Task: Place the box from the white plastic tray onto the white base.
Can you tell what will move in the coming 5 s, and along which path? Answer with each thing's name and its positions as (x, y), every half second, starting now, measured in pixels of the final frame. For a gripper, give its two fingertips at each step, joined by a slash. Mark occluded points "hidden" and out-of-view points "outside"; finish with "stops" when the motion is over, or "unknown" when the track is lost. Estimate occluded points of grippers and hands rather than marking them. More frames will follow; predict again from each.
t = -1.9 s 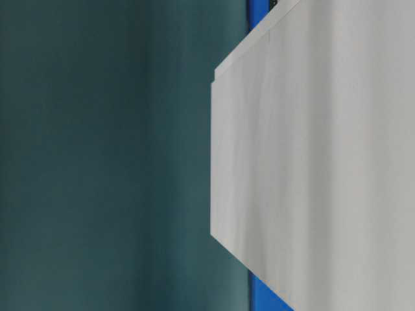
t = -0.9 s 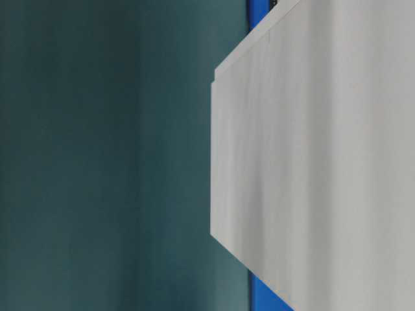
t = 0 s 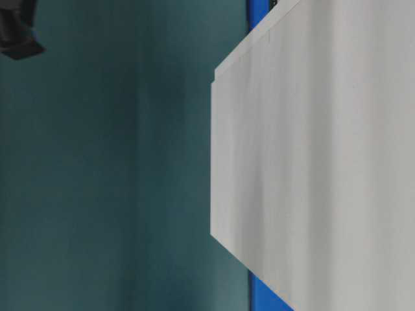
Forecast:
small black box: (294, 9) (294, 9) (294, 9) (294, 9) (294, 9) (285, 5) (224, 4) (127, 27) (121, 66) (158, 83) (194, 84)
black robot gripper: outside outside (276, 1)/(258, 19) (292, 2)/(274, 18) (302, 3)/(287, 16) (289, 2)/(278, 8) (226, 0)/(216, 3) (130, 15)/(121, 24) (124, 57)/(116, 64) (161, 75)/(152, 81) (199, 76)/(187, 82)

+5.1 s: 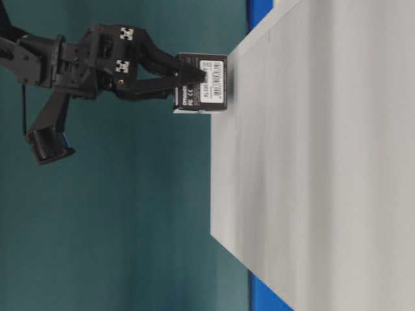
small black box: (201, 84) (209, 86) stops
black robot gripper: (206, 76)/(194, 82) (215, 79)/(202, 84) (217, 78)/(204, 84) (218, 78)/(204, 84) (225, 78)/(203, 88) (213, 85)/(191, 94) (190, 84)/(174, 93) (137, 79)/(127, 86) (69, 63)/(65, 68) (30, 19)/(27, 24) outside

